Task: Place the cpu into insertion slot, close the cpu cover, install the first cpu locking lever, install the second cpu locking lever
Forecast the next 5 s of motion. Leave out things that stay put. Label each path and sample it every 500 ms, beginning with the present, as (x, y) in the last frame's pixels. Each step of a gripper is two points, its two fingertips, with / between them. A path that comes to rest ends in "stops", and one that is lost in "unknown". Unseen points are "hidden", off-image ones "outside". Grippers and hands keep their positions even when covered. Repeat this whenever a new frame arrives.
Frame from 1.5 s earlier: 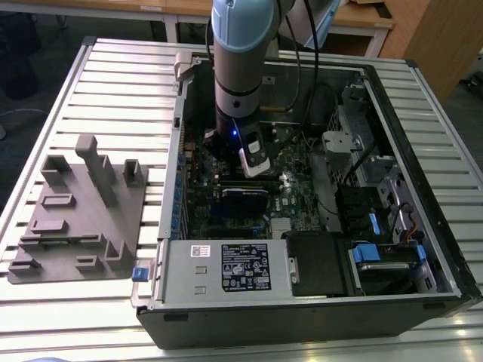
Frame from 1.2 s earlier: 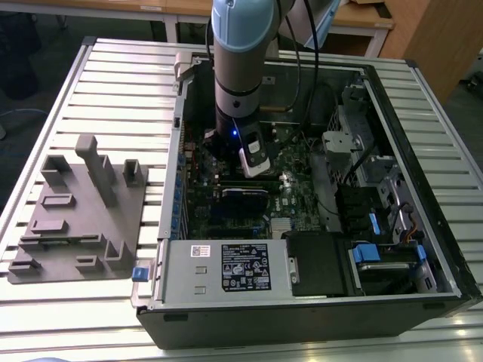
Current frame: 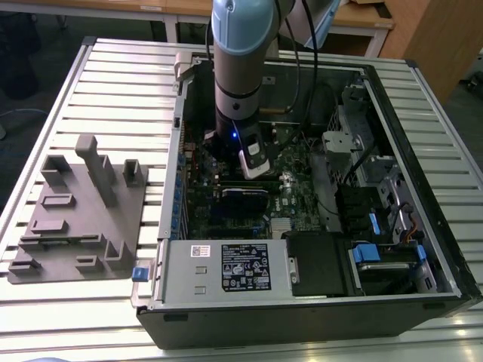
gripper: (222, 172)/(222, 172) (222, 172)/(222, 172) (222, 168)/(222, 168) (223, 163)/(222, 163) (223, 159)/(222, 159) (223, 159)/(222, 159) (226, 159)/(225, 159) (230, 158)/(230, 158) (234, 156)/(233, 156) (235, 153)/(235, 153) (236, 152)/(236, 152)

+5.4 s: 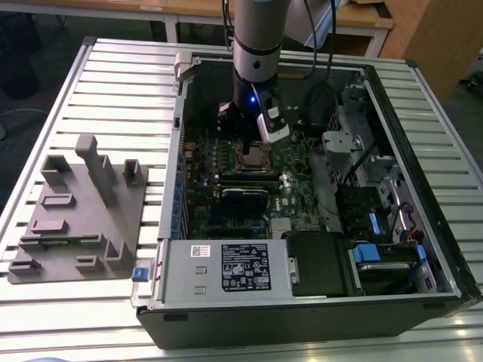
gripper: (236, 153)/(236, 153) (236, 153)/(236, 153) (236, 152)/(236, 152) (236, 152)/(236, 151) (238, 151)/(237, 151) (241, 151)/(241, 151) (245, 151)/(244, 151) stops

